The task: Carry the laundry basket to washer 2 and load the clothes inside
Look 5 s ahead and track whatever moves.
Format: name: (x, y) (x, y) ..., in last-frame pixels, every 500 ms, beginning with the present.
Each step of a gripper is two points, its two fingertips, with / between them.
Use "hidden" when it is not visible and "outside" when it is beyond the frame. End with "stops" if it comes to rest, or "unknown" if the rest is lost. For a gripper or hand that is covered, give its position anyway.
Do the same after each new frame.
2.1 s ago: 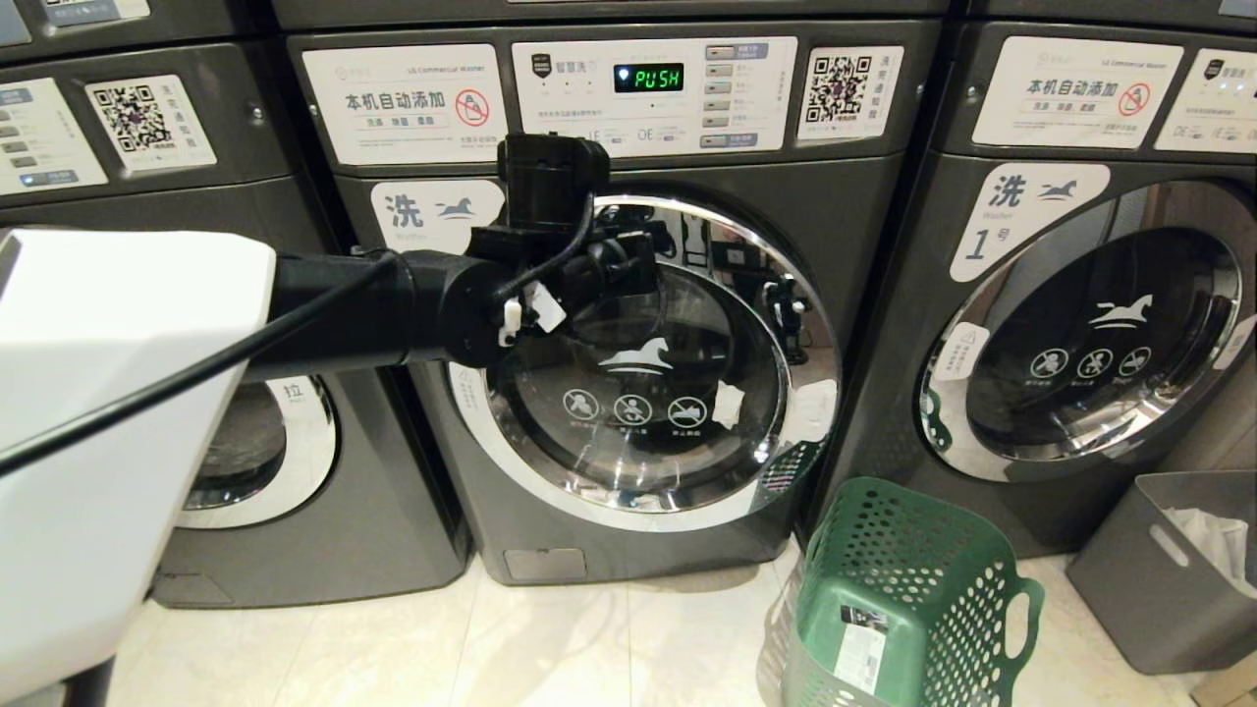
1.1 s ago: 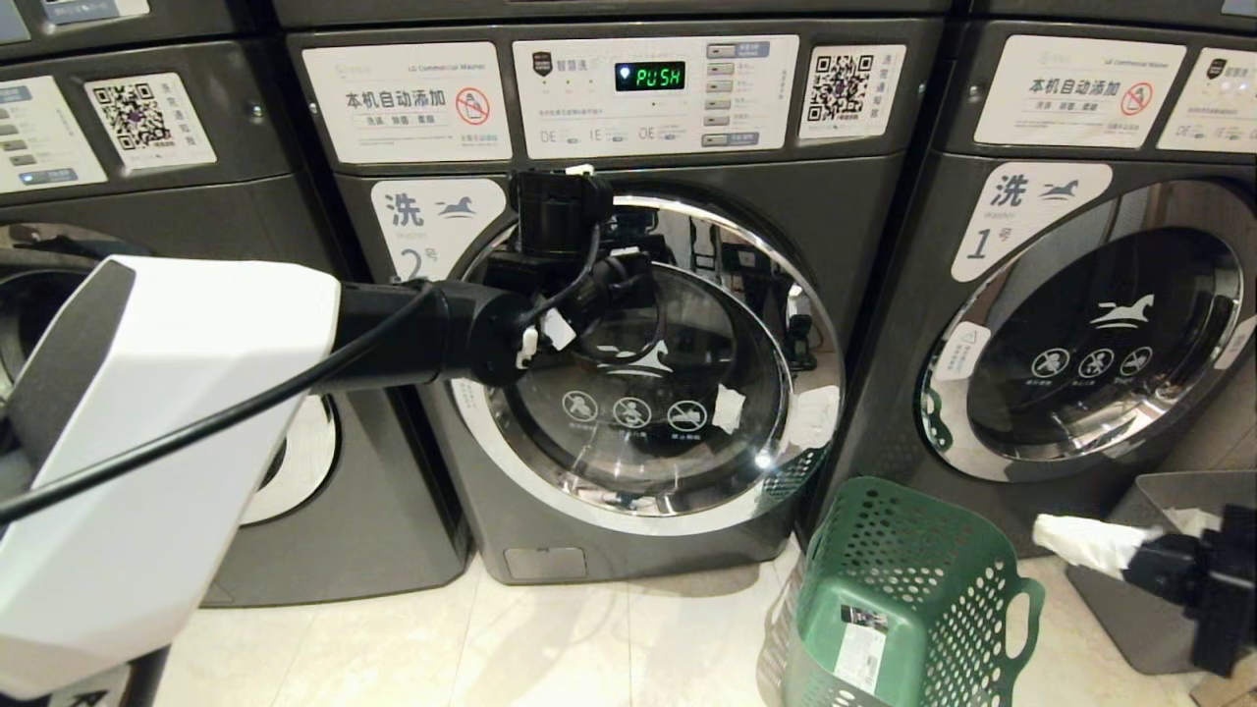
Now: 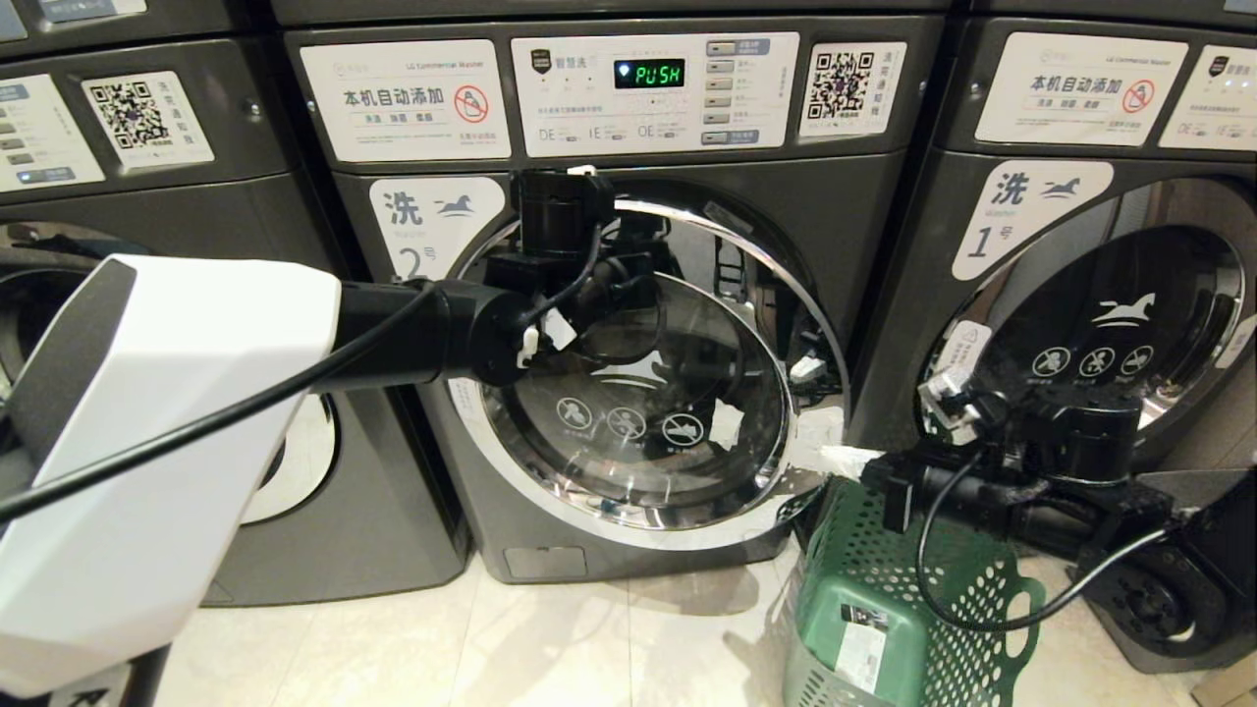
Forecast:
round chrome-rimmed washer door: (646, 373) (646, 372) (643, 363) (638, 350) (631, 344) stops
robot's left gripper: (624, 268)/(627, 267) (622, 264)/(625, 264) (618, 254)/(621, 253) (581, 193)/(585, 192) (461, 71)/(465, 69) (414, 32)/(419, 30) (333, 189)/(338, 188) (186, 527)/(191, 527) (247, 695)/(251, 696) outside outside
robot's right gripper: (825, 451)/(826, 450) (812, 416)/(814, 415) (811, 389)/(813, 389) (797, 344)/(799, 343) (809, 334)/(811, 334) (822, 367)/(825, 366) (927, 379)/(931, 379) (1117, 625)/(1121, 623) outside stops

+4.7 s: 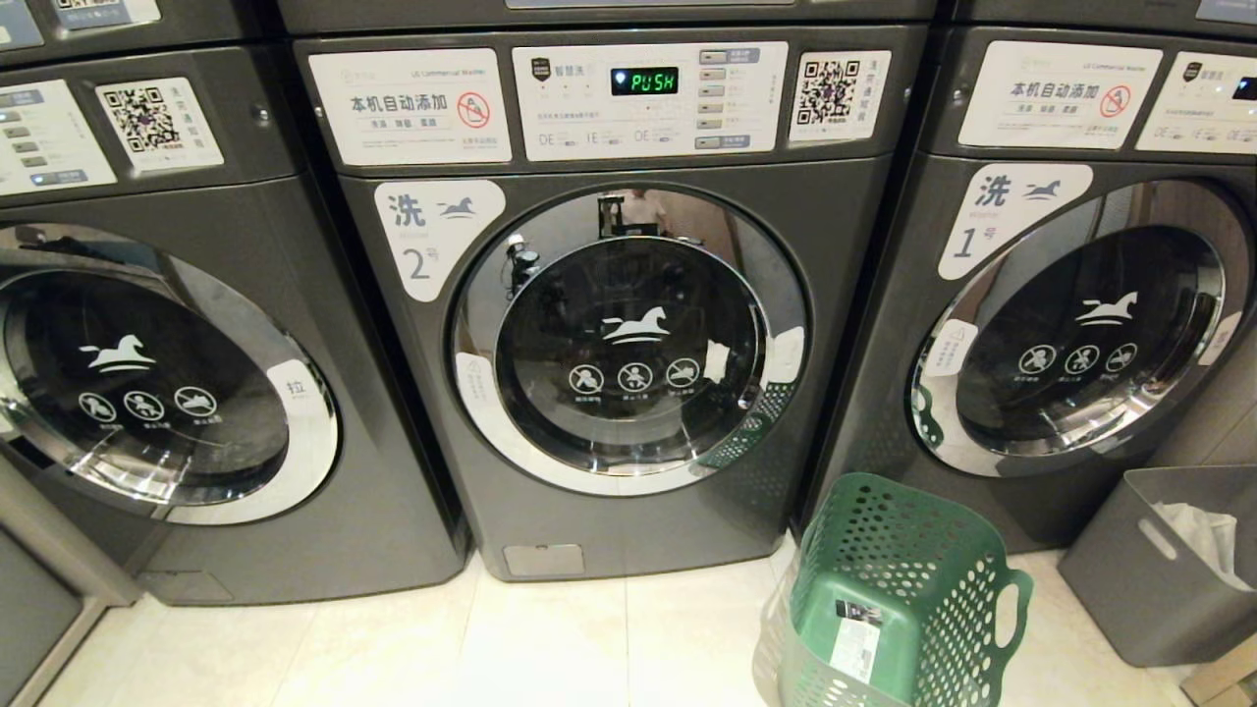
round chrome-rimmed washer door: (631, 342) (631, 342) (631, 342) (631, 342) (631, 342) (631, 342) (628, 358) (625, 390) (621, 423) (623, 456) (625, 499)

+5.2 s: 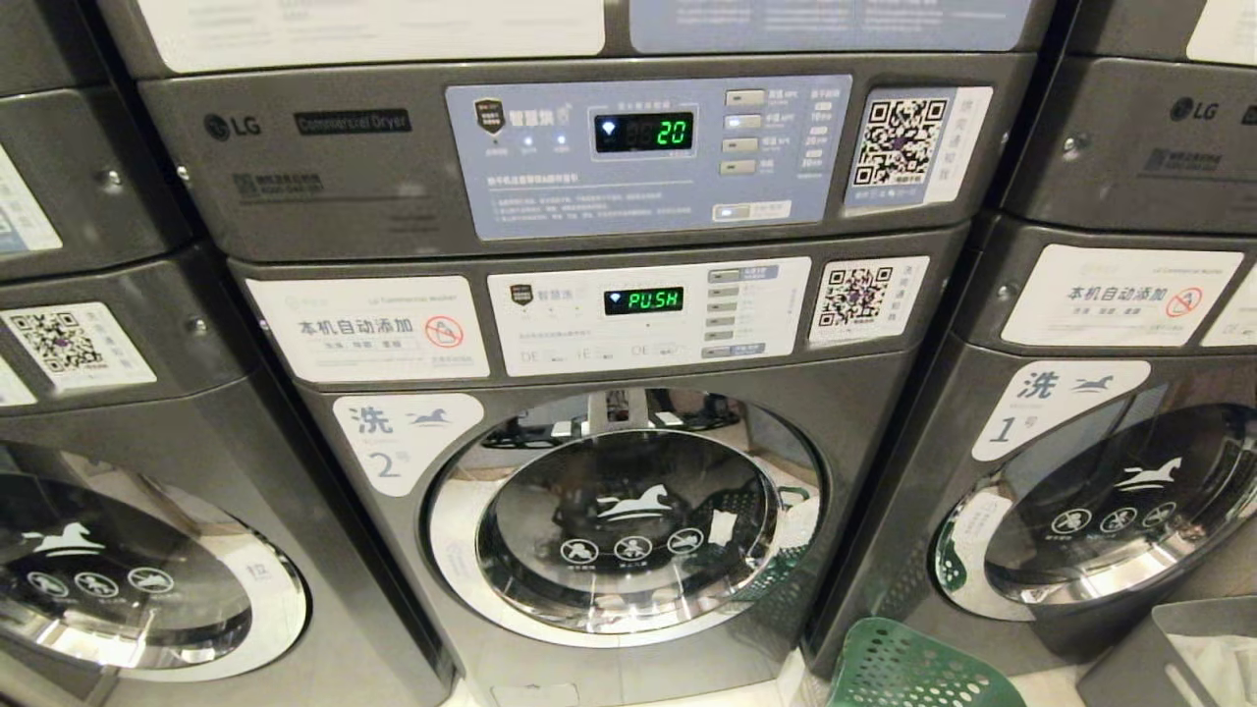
robot's right gripper: outside outside outside (1022, 438)/(1025, 434) (819, 363)/(822, 361) (768, 354)/(771, 352) (742, 360)/(744, 357) (730, 363)/(732, 361) (721, 358)/(723, 355) stops

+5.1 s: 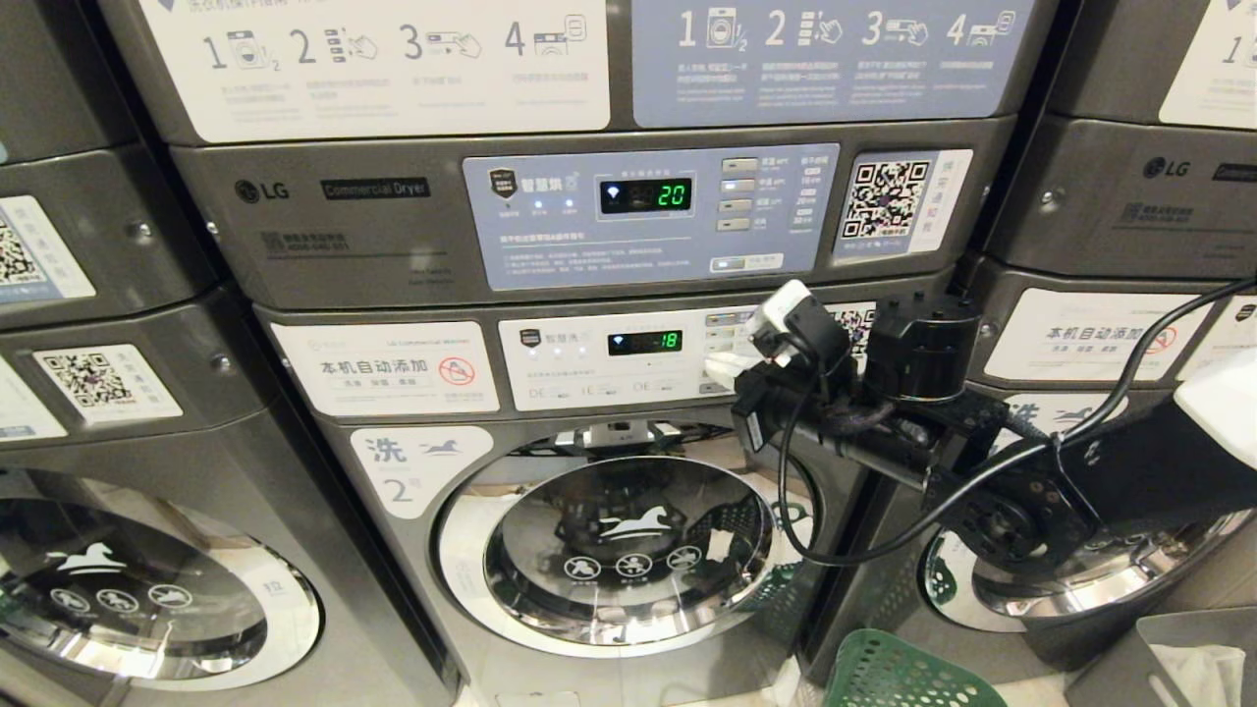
robot's right gripper: (718, 358)/(720, 355) (710, 394)/(712, 392) (722, 416)/(724, 413) (722, 407)/(725, 405) (726, 392)/(728, 390) (723, 382)/(726, 380) (720, 388)/(723, 386) (722, 386)/(725, 384) (730, 411)/(733, 409) (776, 461)/(778, 459) (1039, 530)/(1042, 528)

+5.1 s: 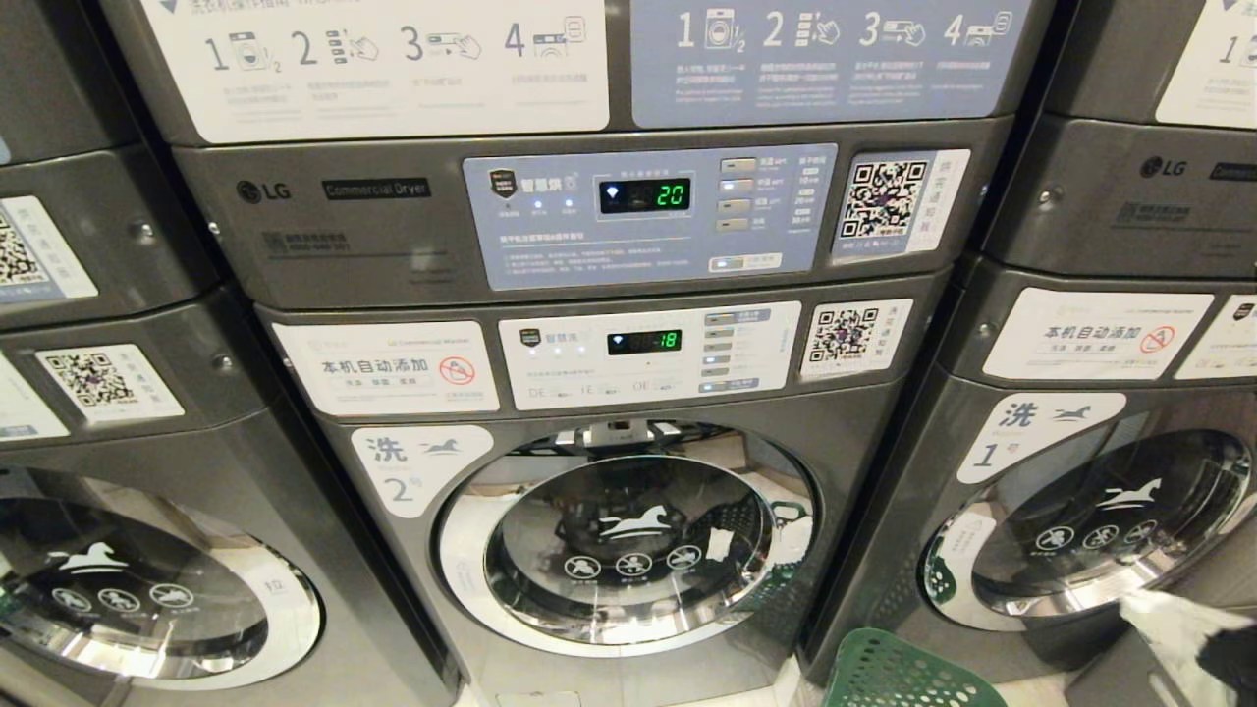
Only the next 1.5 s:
robot's right gripper: (1127, 596)/(1131, 594) outside outside outside

